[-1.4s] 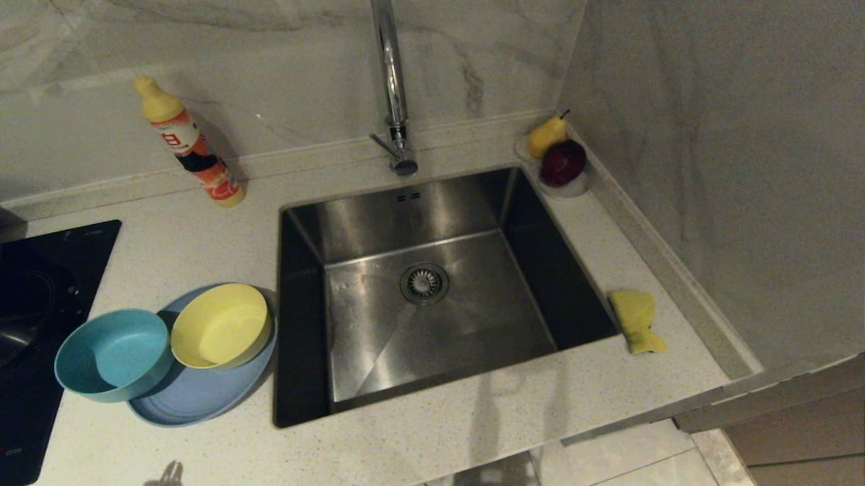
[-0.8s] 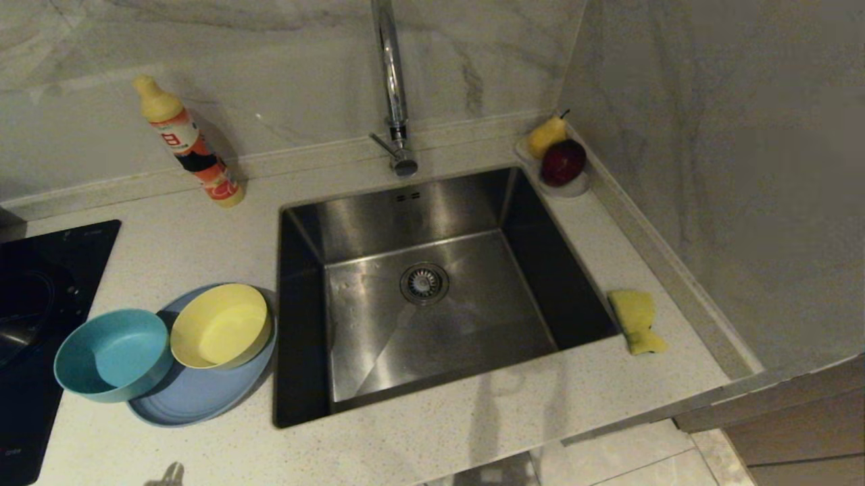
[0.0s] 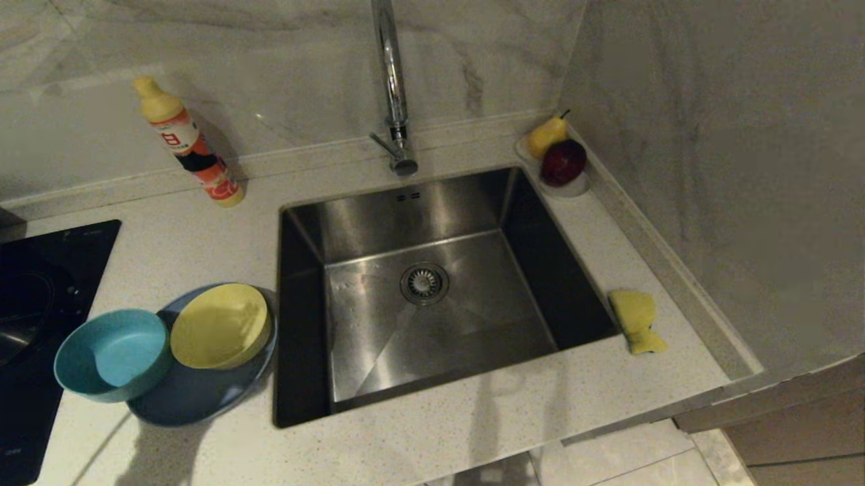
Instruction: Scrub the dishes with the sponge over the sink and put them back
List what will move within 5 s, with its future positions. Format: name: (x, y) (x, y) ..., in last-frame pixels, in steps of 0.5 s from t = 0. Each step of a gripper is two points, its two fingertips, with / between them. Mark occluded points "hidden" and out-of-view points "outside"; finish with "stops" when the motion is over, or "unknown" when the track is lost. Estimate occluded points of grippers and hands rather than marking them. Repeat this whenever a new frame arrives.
robot's left gripper: outside (141, 66)/(142, 66) (269, 75)/(270, 74) (309, 101)/(309, 101) (329, 109)/(329, 109) (347, 115)/(347, 114) (352, 124)/(352, 124) (353, 124)/(354, 124) (366, 130)/(367, 129) (367, 132)/(368, 132) (369, 145)/(369, 144)

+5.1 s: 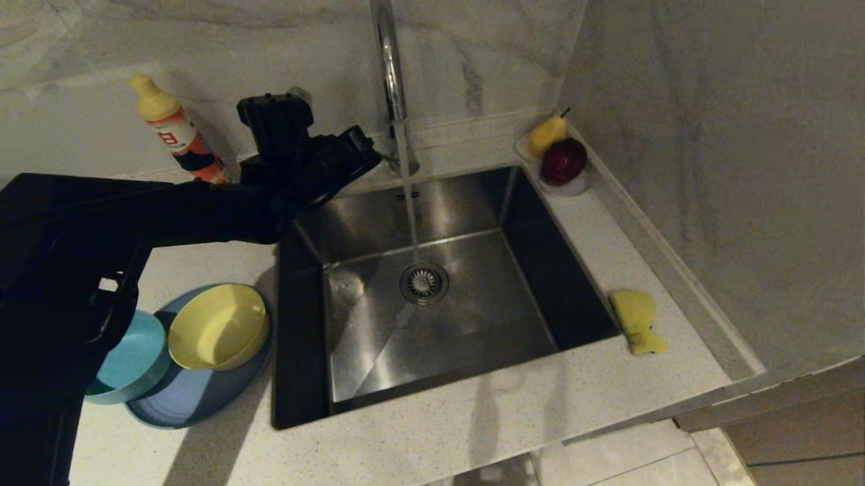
robot's left gripper: (368, 143)/(369, 143) (364, 145)/(365, 145) (315, 75)/(315, 75) outside outside outside outside outside outside (12, 345)/(14, 344) outside/(56, 320)

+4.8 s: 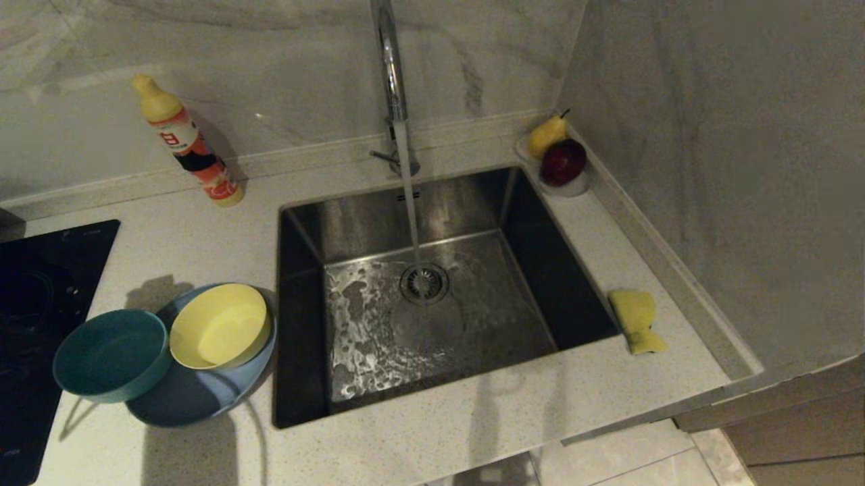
teal bowl: (112, 356) (112, 356) (112, 356) (112, 356) (112, 356) (112, 356) (102, 359) (83, 369) (68, 379) stops
robot's left gripper: (1, 347)/(43, 337) (1, 329)/(79, 304) (10, 341)/(101, 318) (20, 349)/(114, 328) (18, 351)/(115, 332) (6, 362)/(105, 341) outside/(79, 348) outside/(57, 347) outside/(45, 362) outside/(88, 366) (10, 423)/(100, 375)

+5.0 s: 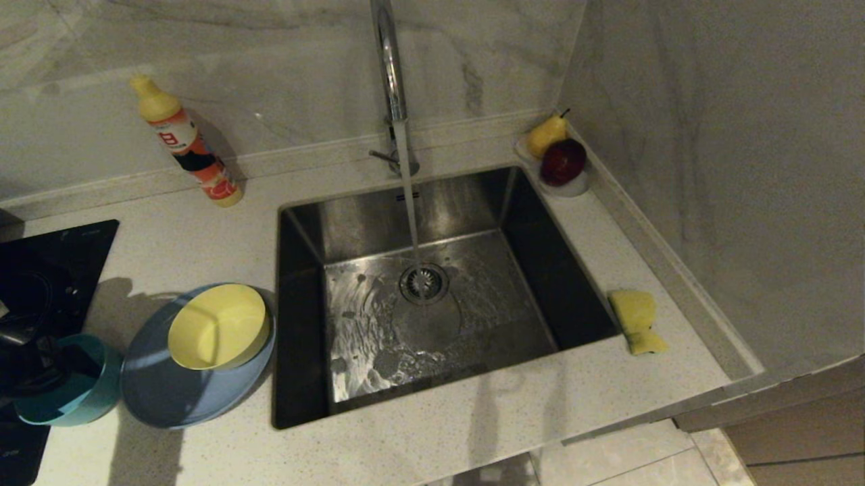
teal bowl: (68, 379) (68, 379) (68, 379) (67, 378) (59, 354) (52, 331) (10, 274) (3, 156) (120, 150) (242, 154) (304, 198)
yellow bowl: (219, 327) (219, 327) (219, 327) (220, 326) (236, 323) (252, 319) stops
blue plate: (199, 355) (199, 355) (199, 355) (200, 355) (215, 348) (230, 342) stops
robot's left gripper: (10, 423)/(100, 375) (16, 432)/(104, 382) (18, 430)/(105, 381) (31, 408)/(93, 372) (90, 375)/(92, 374) (17, 360)/(19, 359) outside outside (87, 156)/(89, 154) (225, 197)/(227, 195) (284, 229)/(286, 227)

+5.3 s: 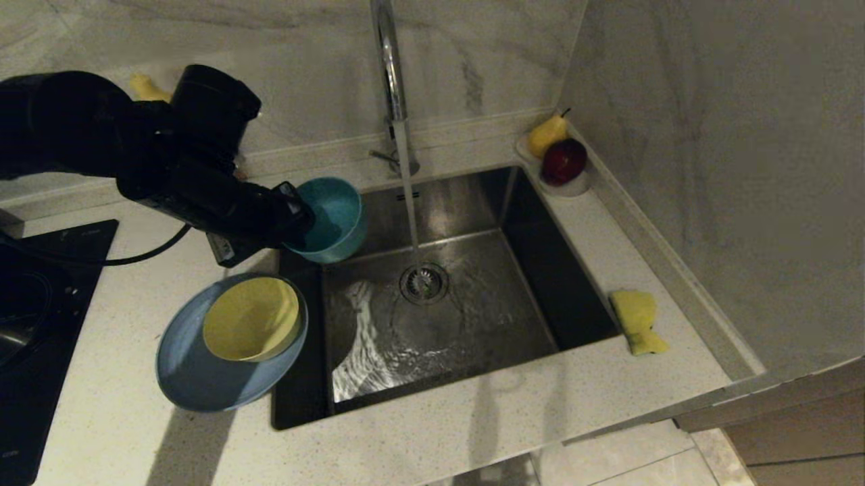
teal bowl: (319, 220) (347, 239) (364, 264) (358, 279) (344, 280) (321, 280) (297, 279) (282, 272) (291, 237) (299, 212) (295, 222)
yellow bowl: (253, 319) (253, 319) (253, 319) (253, 319) (247, 321) (227, 329) (207, 337) stops
blue plate: (231, 342) (231, 342) (231, 342) (231, 342) (226, 344) (207, 354) (189, 364) stops
robot's left gripper: (296, 246)/(298, 244) (319, 265)/(321, 264) (338, 288)/(339, 287) (324, 299)/(326, 299) (315, 297)/(317, 296) (289, 297)/(291, 296) (263, 298)/(265, 298) (249, 294)/(251, 293) (263, 262)/(265, 261) (272, 235)/(274, 234) (258, 251)/(260, 250)

